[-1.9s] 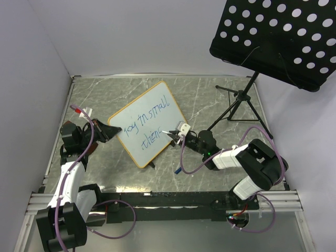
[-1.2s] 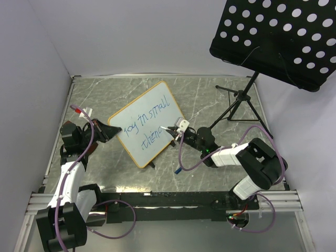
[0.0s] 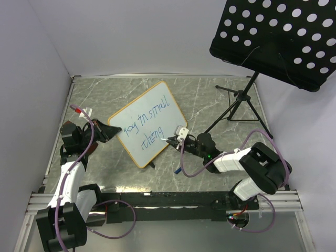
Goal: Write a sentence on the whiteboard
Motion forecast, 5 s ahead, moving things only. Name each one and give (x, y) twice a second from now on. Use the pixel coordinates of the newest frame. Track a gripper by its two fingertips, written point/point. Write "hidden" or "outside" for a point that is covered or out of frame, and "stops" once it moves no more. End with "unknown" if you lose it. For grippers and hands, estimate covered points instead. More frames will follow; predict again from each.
white marker pen: (170, 140) (173, 130) (173, 127) (173, 126) (172, 127) (173, 130) (175, 132) (174, 135) (175, 132) (177, 132) (180, 133)
robot's right gripper: (167, 140)/(167, 138) (171, 129)/(172, 128) (170, 126)/(171, 125) (169, 124)/(170, 123) (168, 126)/(169, 124) (170, 130)/(171, 129) (172, 131)/(172, 130) (170, 134)/(171, 133) (173, 128)/(174, 127) (174, 128)/(174, 126) (179, 133)/(179, 132)

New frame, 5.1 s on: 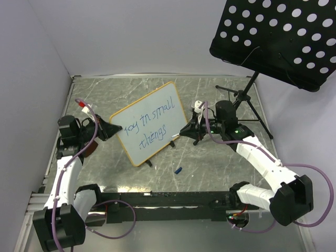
white marker pen: (181, 134) (183, 132) (183, 132) (183, 132) (184, 132) (184, 133) (187, 136) (190, 140) (195, 144) (200, 144) (203, 144)
robot's left gripper: (120, 127)/(121, 127) (120, 127)/(120, 127) (119, 129)/(119, 129) (117, 130)/(118, 130) (115, 132)/(116, 132) (99, 140)/(104, 142) (95, 139)/(102, 141) (82, 113)/(103, 115) (128, 144)/(140, 149) (158, 154)/(172, 163) (164, 158)/(178, 165)
robot's right gripper: (180, 133)/(180, 131) (183, 131)/(183, 129) (183, 131)/(183, 130) (184, 131)/(184, 130) (184, 130)/(185, 129) (184, 131)/(185, 129) (184, 130)/(185, 129) (186, 134)/(186, 133) (196, 145)/(196, 144) (199, 144)/(200, 143) (203, 143)/(203, 142)

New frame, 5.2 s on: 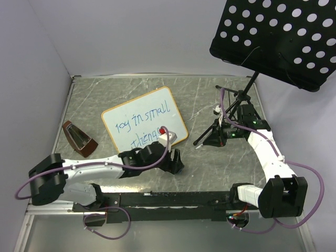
white marker pen: (203, 144) (204, 144) (206, 144) (206, 145) (204, 148) (198, 152) (191, 156) (190, 155) stops
blue marker cap: (178, 171) hidden hidden hidden hidden hidden (181, 163) (181, 163) (181, 164) (179, 165) (178, 165)
robot's left gripper: (171, 159)/(183, 165) (177, 167)/(182, 170) (176, 171)/(180, 173) (181, 171)/(183, 173) (174, 169)/(175, 170) (172, 167)/(173, 168) (180, 162)/(180, 164) (179, 163)/(180, 165) stops
robot's right gripper: (203, 143)/(204, 142) (204, 143)/(204, 142) (205, 143)/(206, 142) (205, 143)/(206, 143) (205, 145)/(205, 145) (198, 151)/(198, 150) (192, 154)/(192, 153) (191, 152)/(191, 151) (190, 152)/(190, 151) stops

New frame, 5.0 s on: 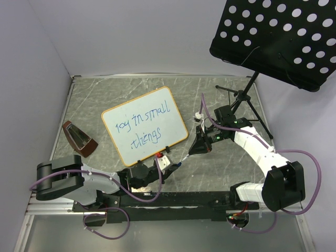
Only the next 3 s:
white marker pen: (188, 155) (187, 156) (187, 157) (186, 156) (185, 157) (186, 162) (187, 166)
blue marker cap: (178, 165) (178, 165) (179, 165) (180, 163) (179, 164) (179, 171) (179, 176)
robot's left gripper: (177, 165)/(178, 166) (177, 165)/(178, 166) (179, 165)/(180, 166) (179, 162)/(180, 163) (179, 161)/(180, 162) (179, 172)/(179, 173) (178, 176)/(179, 176)
robot's right gripper: (189, 153)/(189, 152) (188, 154)/(188, 153) (186, 156)/(186, 155) (183, 157)/(183, 156) (182, 155)/(182, 154) (183, 161)/(184, 151) (190, 153)/(193, 139)

